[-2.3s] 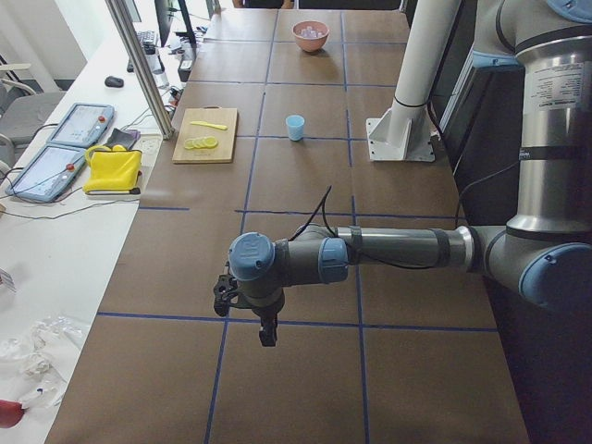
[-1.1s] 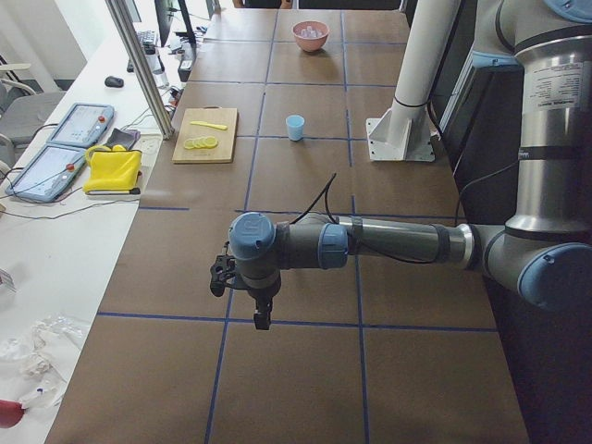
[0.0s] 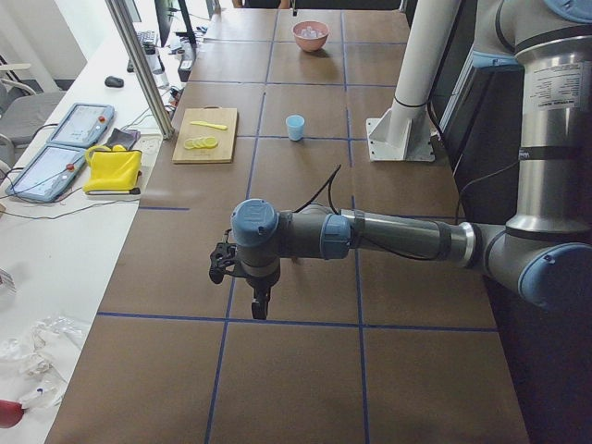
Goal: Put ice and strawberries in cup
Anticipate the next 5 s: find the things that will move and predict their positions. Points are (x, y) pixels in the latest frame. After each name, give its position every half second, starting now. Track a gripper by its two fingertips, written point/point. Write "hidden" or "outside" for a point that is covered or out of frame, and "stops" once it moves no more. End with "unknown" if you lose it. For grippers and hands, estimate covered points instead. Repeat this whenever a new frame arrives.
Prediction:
clear ice cube: (305, 33) (305, 33) (305, 33) (305, 33) (305, 33) (305, 33) (305, 33) (305, 33) (305, 33) (299, 26) (290, 38)
robot's left gripper: (264, 313)/(270, 280) (264, 312)/(270, 278) (264, 311)/(270, 278) (263, 309)/(269, 276) (263, 308)/(269, 274) (262, 306)/(269, 272) (262, 300)/(269, 267) stops
robot's right gripper: (294, 12)/(291, 4) (300, 19)/(296, 12) (302, 25)/(298, 18) (304, 30)/(300, 24) (305, 31)/(302, 25) (307, 31)/(303, 25) (307, 31)/(304, 25) (307, 31)/(304, 26) (305, 30)/(304, 28) (301, 23)/(300, 21) (286, 29)/(286, 28)

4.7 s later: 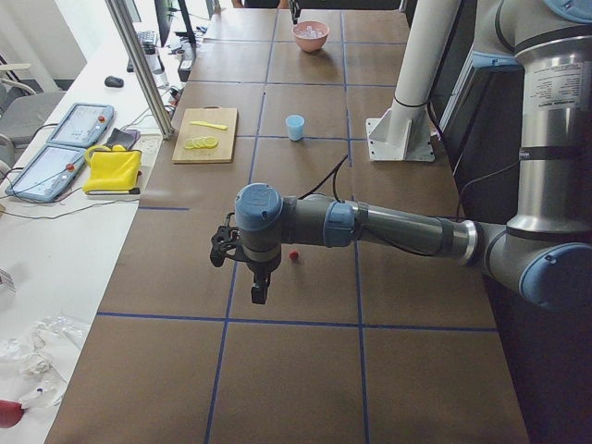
clear ice cube: (295, 23) (287, 47) (287, 72) (293, 98) (295, 112) (295, 116) (295, 119) hidden hidden hidden hidden
robot's right gripper: (296, 22)/(295, 19) (283, 42)/(283, 40) (292, 81)/(292, 79) (296, 104)/(296, 101) (295, 112)/(295, 109) (295, 115)/(295, 112) (295, 117)/(294, 107) (288, 98)/(289, 86) (288, 61)/(288, 51) (297, 35)/(294, 26) (307, 20)/(302, 10)

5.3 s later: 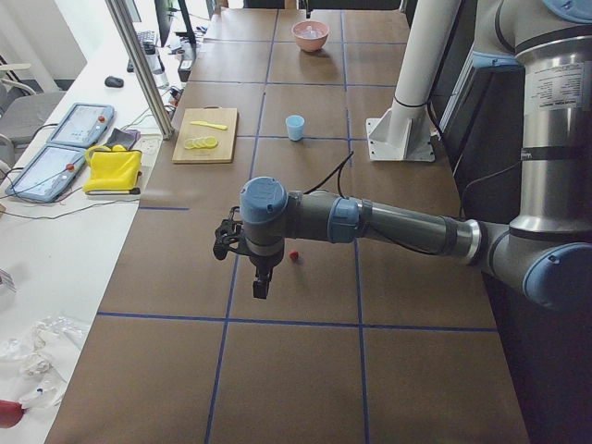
robot's right gripper: (308, 15)/(303, 6) (309, 16)/(304, 8) (308, 18)/(304, 11) (309, 21)/(305, 15) (310, 23)/(307, 18) (311, 24)/(308, 19) stops

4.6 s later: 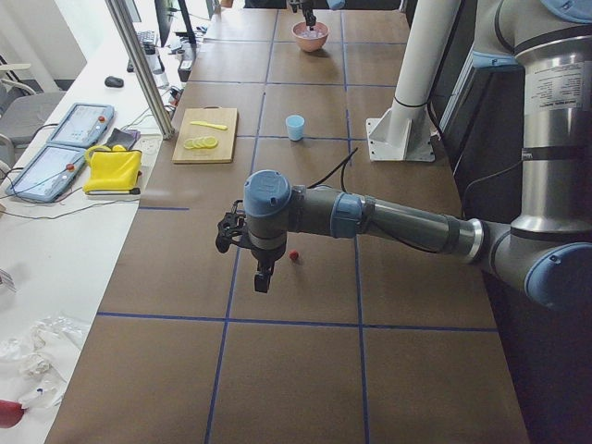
clear ice cube: (312, 31) (311, 31) (311, 31) (310, 28) (303, 15) (298, 40) (293, 65) (292, 85) (294, 102) (295, 119) hidden
robot's right gripper: (312, 27)/(309, 22) (313, 28)/(309, 23) (312, 27)/(310, 24) (311, 24)/(309, 21) (302, 11)/(301, 9) (285, 22)/(284, 20) (290, 58)/(289, 55) (298, 97)/(298, 94) (296, 116)/(297, 113) stops

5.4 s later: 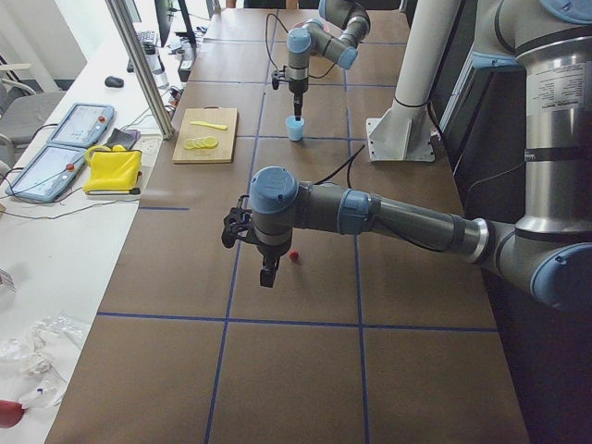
robot's left gripper: (270, 281)/(278, 249) (269, 278)/(277, 246) (270, 270)/(277, 238) stops
robot's right gripper: (299, 119)/(299, 106) (293, 97)/(295, 84) (287, 55)/(290, 45) (292, 30)/(294, 23) (305, 20)/(305, 13) (312, 17)/(311, 9) (313, 20)/(312, 11) (316, 24)/(316, 16) (318, 29)/(318, 23) (319, 32)/(320, 26) (320, 33)/(321, 27)

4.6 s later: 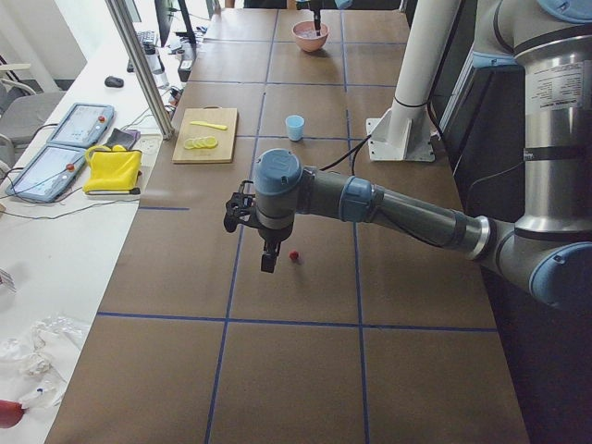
clear ice cube: (318, 36) (318, 36) (318, 36) (318, 36) (318, 36) (318, 36) (318, 36) (317, 34) (316, 31) (305, 46) (294, 62)
robot's right gripper: (320, 33)/(320, 26) (321, 33)/(321, 27) (321, 34)/(321, 29) (320, 36)/(321, 30) (320, 36)/(320, 30) (321, 36)/(321, 32) (320, 35)/(320, 33) (319, 34)/(319, 32) (317, 28)/(317, 26) (304, 16)/(304, 14) (285, 34)/(285, 32)

